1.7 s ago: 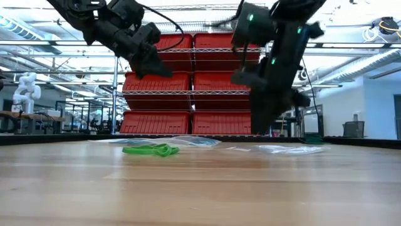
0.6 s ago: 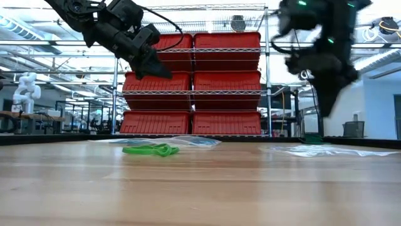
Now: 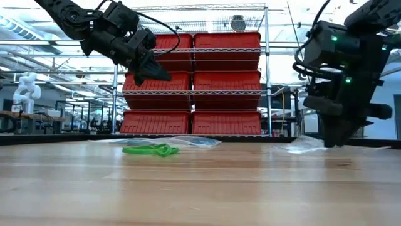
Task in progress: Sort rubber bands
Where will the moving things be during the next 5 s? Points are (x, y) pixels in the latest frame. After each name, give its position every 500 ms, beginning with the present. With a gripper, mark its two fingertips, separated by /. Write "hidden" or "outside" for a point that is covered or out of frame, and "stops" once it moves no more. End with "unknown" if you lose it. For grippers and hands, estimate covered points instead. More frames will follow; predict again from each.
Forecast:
clear zip bag: (329, 146) (277, 108) (255, 91) (254, 88) (253, 87) (249, 90) (246, 93) (247, 94) (246, 95) (246, 96) (233, 86)
robot's left gripper: (170, 78)/(170, 78) (180, 74)/(180, 74) (206, 56)/(206, 45) (223, 60)/(224, 48) (223, 66)/(224, 54) (221, 69)/(223, 58) (227, 49)/(227, 48) (226, 57)/(226, 57) (228, 54)/(228, 54) (227, 55)/(227, 55) (220, 44)/(220, 44)
robot's right gripper: (327, 150)/(335, 150) (277, 102)/(277, 102) (254, 55)/(254, 55) (250, 61)/(249, 61) (248, 59)/(248, 58) (243, 51)/(243, 51) (240, 48)/(240, 48) (229, 37)/(231, 41) (223, 49)/(225, 52) (227, 54)/(227, 54) (241, 60)/(241, 60)

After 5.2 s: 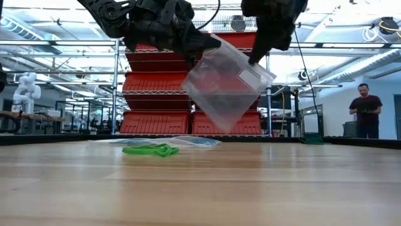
clear zip bag: (228, 82) (227, 80) (217, 102) (219, 101) (220, 101) (219, 100) (218, 99) (209, 93) (195, 85) (197, 85) (199, 88)
robot's left gripper: (219, 43)/(219, 43) (214, 41)/(214, 41) (205, 63)/(205, 63) (205, 64)/(205, 64) (205, 64)/(205, 64) (206, 63)/(206, 63) (206, 62)/(206, 62) (208, 59)/(208, 59) (209, 54)/(209, 54) (213, 46)/(213, 46) (203, 47)/(203, 47)
robot's right gripper: (252, 64)/(252, 64) (271, 70)/(271, 70) (276, 69)/(277, 74) (238, 73)/(238, 73) (231, 69)/(231, 69) (225, 72)/(225, 72) (213, 74)/(213, 74) (204, 81)/(210, 86) (203, 72)/(203, 72) (196, 65)/(198, 66) (207, 55)/(213, 65)

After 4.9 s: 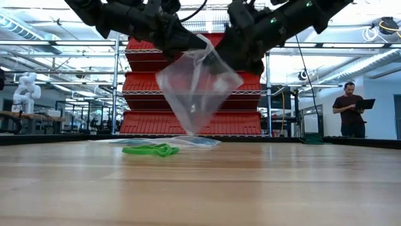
clear zip bag: (199, 85) (200, 99) (182, 87) (177, 81) (177, 80) (177, 81) (177, 82) (177, 82) (176, 83) stops
green rubber band: (152, 148) (152, 148) (152, 148) (152, 148) (151, 148) (151, 148) (157, 132) (173, 90) (188, 48) (190, 47) (185, 56)
robot's left gripper: (205, 46)/(205, 46) (198, 60)/(198, 60) (175, 52)/(175, 52) (166, 44)/(166, 44) stops
robot's right gripper: (204, 63)/(210, 71) (221, 29)/(224, 40) (207, 85)/(210, 94) (177, 144)/(184, 147) (181, 137)/(181, 137) (167, 133)/(173, 134) (153, 152)/(157, 151) (177, 91)/(177, 91) (198, 37)/(198, 37) (194, 53)/(194, 53) (186, 57)/(186, 57)

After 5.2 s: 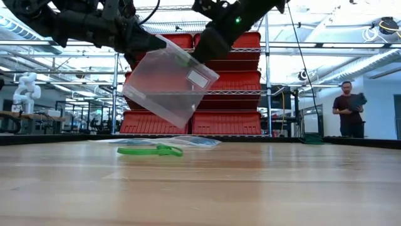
green rubber band: (183, 60) (186, 63) (186, 64) hidden hidden (187, 85) (190, 82) (183, 93) (185, 95) (195, 88) (195, 88)
green rubber band: (169, 151) (169, 151) (169, 151) (172, 142) (186, 93) (201, 45) (195, 46) (189, 54) (192, 48) (200, 36) (195, 37)
robot's right gripper: (189, 64)/(189, 63) (194, 38)/(197, 41) (181, 80)/(185, 91) (166, 153)/(175, 154) (182, 96)/(182, 96) (203, 29)/(203, 29) (196, 46)/(196, 46) (185, 53)/(185, 53) (198, 40)/(198, 40) (199, 30)/(199, 30) (196, 34)/(196, 34)

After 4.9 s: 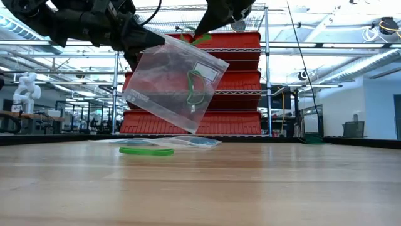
clear zip bag: (176, 82) (176, 82) (176, 82) (177, 82) (178, 81) (177, 82) (173, 83) (167, 85) (167, 77) (173, 55) (179, 33)
green rubber band: (195, 88) (195, 88) (195, 88) (195, 88) (192, 88) (193, 90) (188, 95) (180, 100) (179, 93) (187, 68) (194, 43)
green rubber band: (195, 36) (195, 38) (193, 38) (190, 39) (188, 42) (189, 42) (188, 50) (187, 60) (186, 56) (187, 30) (188, 5)
robot's left gripper: (164, 42)/(164, 42) (164, 42)/(164, 42) (164, 42)/(164, 42) (164, 41)/(164, 41) (163, 39)/(163, 39) (163, 42)/(163, 42) (163, 42)/(163, 42) (163, 41)/(163, 41) (168, 45)/(168, 45) (170, 35)/(170, 35) outside
robot's right gripper: (197, 33)/(197, 33) (199, 37)/(199, 37) (193, 34)/(193, 34) (189, 38)/(189, 38) (186, 41)/(186, 41) (187, 39)/(187, 39) (187, 42)/(187, 42) (181, 55)/(181, 55) (180, 50)/(184, 54) (197, 13)/(199, 21) (220, 2)/(221, 15)

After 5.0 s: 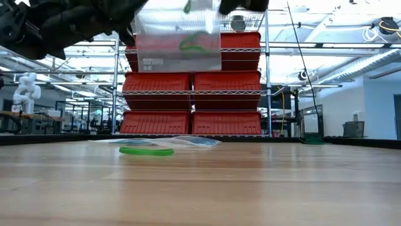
clear zip bag: (179, 33) (179, 36) (179, 39) (179, 47) (179, 52) (179, 54) (179, 56) (179, 58) (175, 61) (168, 63) (174, 74)
green rubber band: (194, 43) (194, 50) (193, 56) hidden (186, 73) (186, 75) (186, 78) (185, 80) (178, 85) (164, 89) (171, 100)
green rubber band: (188, 5) (190, 37) (191, 63) hidden (185, 66) (184, 69) (183, 71) (183, 74) (177, 78) (164, 83) (174, 95)
green rubber band: (146, 151) (146, 151) (144, 149) (136, 116) (132, 28) (148, 24) (164, 19) (176, 16) (173, 21) (170, 31) (188, 69)
robot's left gripper: outside (151, 1)/(151, 1) (152, 5)/(152, 5) (154, 13)/(154, 13) (155, 19)/(155, 19) (156, 22)/(156, 22) (156, 21)/(156, 21) (157, 25)/(157, 25) (157, 26)/(157, 26) (157, 22)/(157, 22) (158, 29)/(158, 29)
robot's right gripper: (220, 2)/(221, 15) (156, 129)/(169, 129) (157, 166)/(163, 164) (150, 102)/(151, 102) (152, 5)/(152, 5) (183, 4)/(183, 4) (184, 18)/(184, 18) (184, 10)/(184, 10) (181, 23)/(181, 23) (179, 35)/(179, 35) (189, 13)/(194, 19)

